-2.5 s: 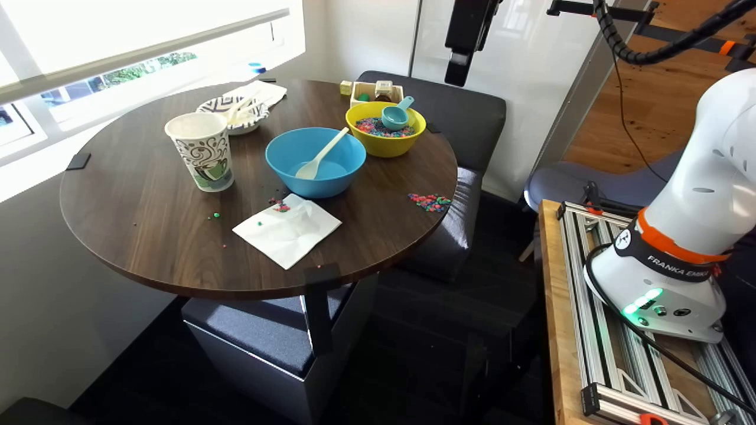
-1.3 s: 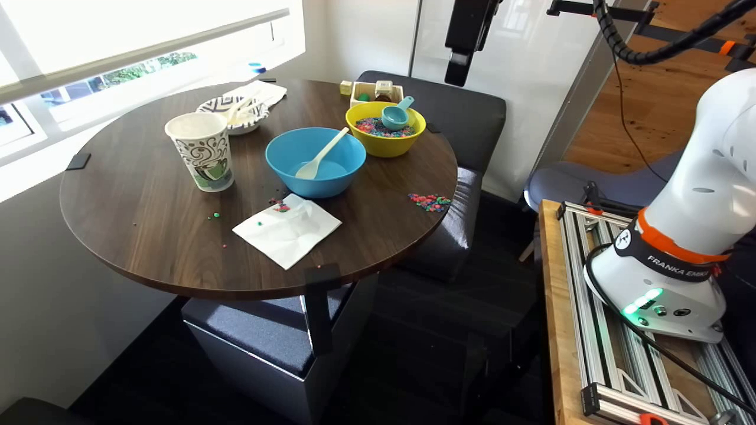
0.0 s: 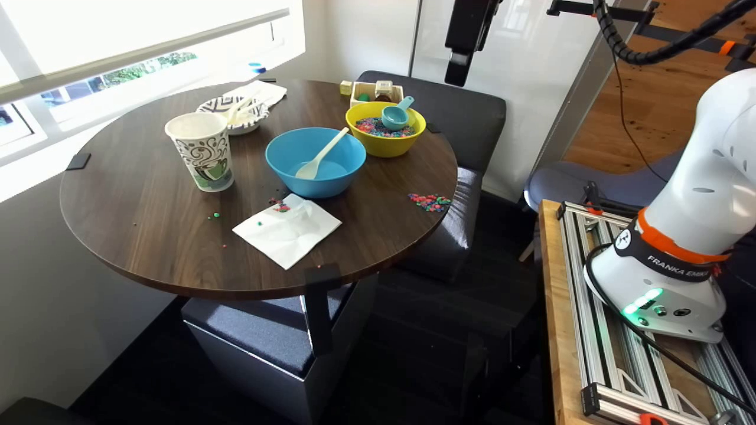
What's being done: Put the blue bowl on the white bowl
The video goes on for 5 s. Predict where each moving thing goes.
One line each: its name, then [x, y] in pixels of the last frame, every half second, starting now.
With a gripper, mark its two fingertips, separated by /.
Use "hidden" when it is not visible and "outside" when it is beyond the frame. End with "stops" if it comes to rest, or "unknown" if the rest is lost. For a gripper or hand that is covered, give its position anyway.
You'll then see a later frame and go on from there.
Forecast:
gripper: [473, 48]/[456, 81] [473, 48]/[456, 81] [473, 48]/[456, 81] [473, 48]/[456, 81] [474, 48]/[452, 74] [472, 76]/[439, 85] [469, 86]/[433, 92] [444, 91]/[397, 90] [428, 100]/[377, 98] stops

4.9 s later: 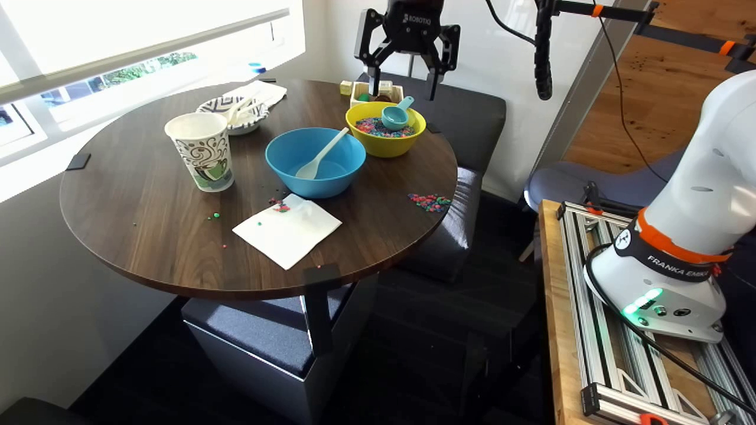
gripper: [428, 100]/[377, 97] [423, 97]/[372, 92] [415, 95]/[365, 87] [415, 95]/[365, 87] [415, 93]/[364, 86] [391, 69]/[344, 55] [397, 89]/[350, 82] [403, 111]/[353, 107] [402, 119]/[352, 115] [404, 126]/[355, 123] [393, 139]/[347, 137]

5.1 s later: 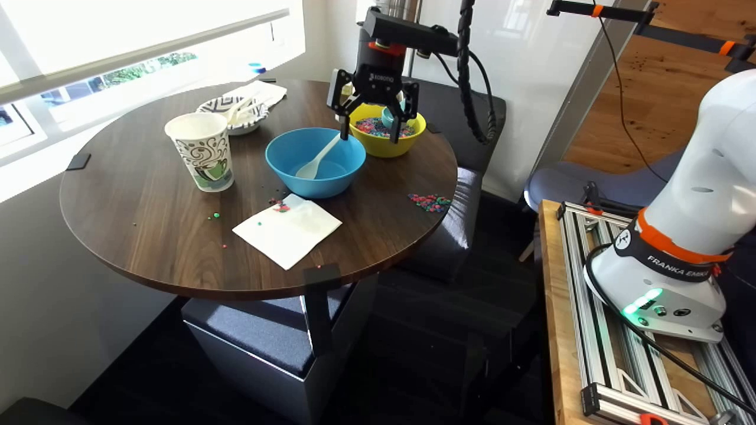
blue bowl: [315, 162] [315, 162] [316, 162] [317, 163] [317, 163] [315, 163] [310, 162] [303, 151] [295, 113] [275, 70] [241, 41]
white plastic spoon: [319, 157] [319, 157] [320, 157] [321, 158] [322, 158] [319, 158] [313, 159] [308, 147] [303, 107] [289, 66] [258, 42]
gripper: [393, 143]/[348, 141] [397, 156]/[354, 157] [395, 159]/[352, 159] [395, 172]/[353, 175] [376, 172]/[332, 167] [364, 167]/[327, 161] [353, 172]/[341, 170] [349, 161]/[347, 161] [343, 128]/[341, 127] [326, 99]/[323, 97] [271, 47]/[268, 45]

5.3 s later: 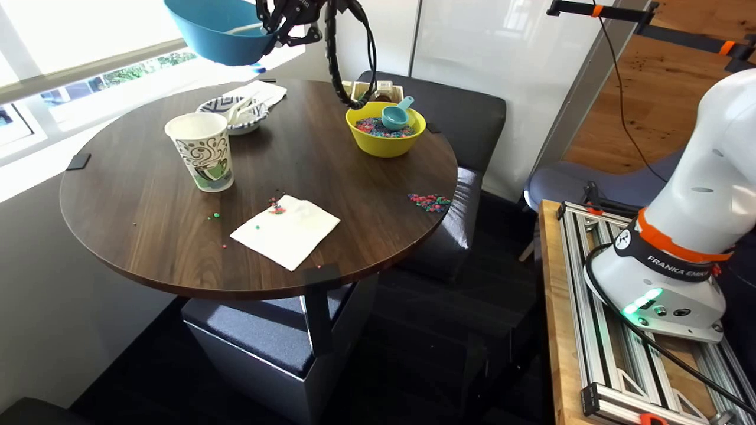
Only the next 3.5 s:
blue bowl: [221, 27] [222, 54] [225, 68] [228, 76] [230, 85] [231, 94] stops
white plastic spoon: [239, 31] [238, 57] [241, 71] [241, 80] [239, 92] [236, 103] stops
gripper: [265, 55]/[263, 53] [264, 82]/[261, 81] [264, 87]/[262, 85] [267, 104]/[265, 102] [255, 111]/[253, 109] [271, 117]/[263, 112] [284, 111]/[254, 96] [302, 75]/[260, 53]

